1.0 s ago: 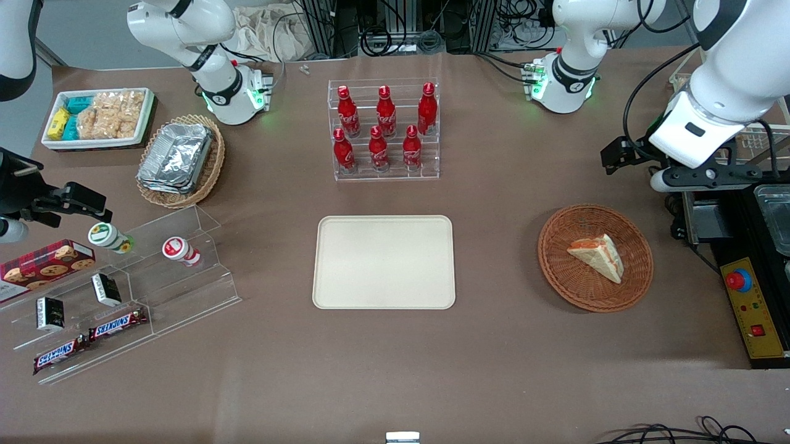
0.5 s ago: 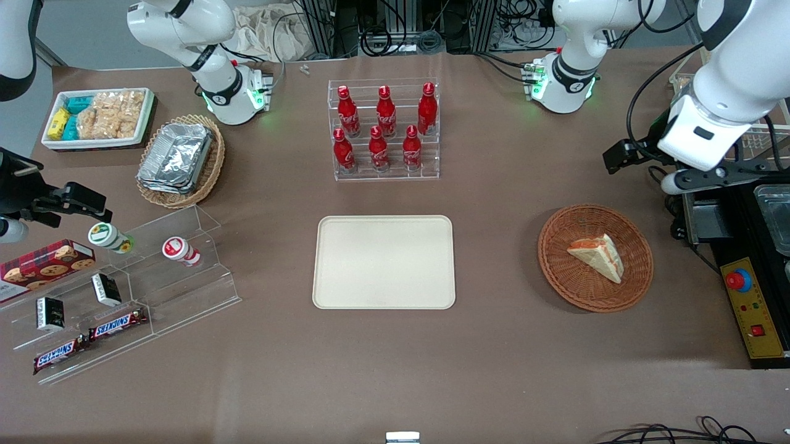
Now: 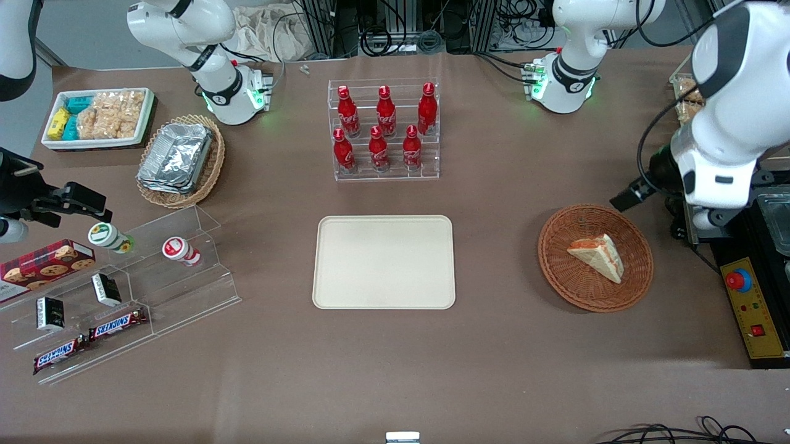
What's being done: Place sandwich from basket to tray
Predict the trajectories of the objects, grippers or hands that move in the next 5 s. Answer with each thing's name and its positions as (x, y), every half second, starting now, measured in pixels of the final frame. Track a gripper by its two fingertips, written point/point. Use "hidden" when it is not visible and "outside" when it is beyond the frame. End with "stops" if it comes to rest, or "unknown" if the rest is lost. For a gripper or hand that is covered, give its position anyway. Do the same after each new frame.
triangular sandwich: (599, 257) (599, 257) (599, 257) (599, 253) (600, 243) (601, 234) (581, 231) (515, 244) (449, 258) (439, 259) (441, 259)
gripper: (622, 212)/(654, 185) (631, 234)/(654, 206) (611, 251)/(629, 225) (598, 259)/(614, 234) (598, 256)/(605, 245) (612, 236)/(620, 230) (575, 212)/(584, 211) (481, 213)/(489, 213) (447, 242)/(454, 242) (436, 249)/(443, 249) (427, 252)/(453, 251)

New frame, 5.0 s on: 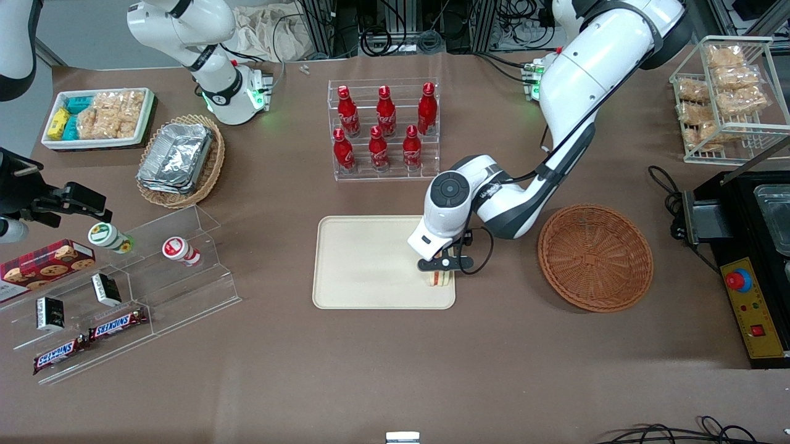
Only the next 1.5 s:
gripper: (427, 253)/(454, 251) (444, 253)/(482, 247) (526, 219)/(572, 217) (632, 175)/(682, 170)

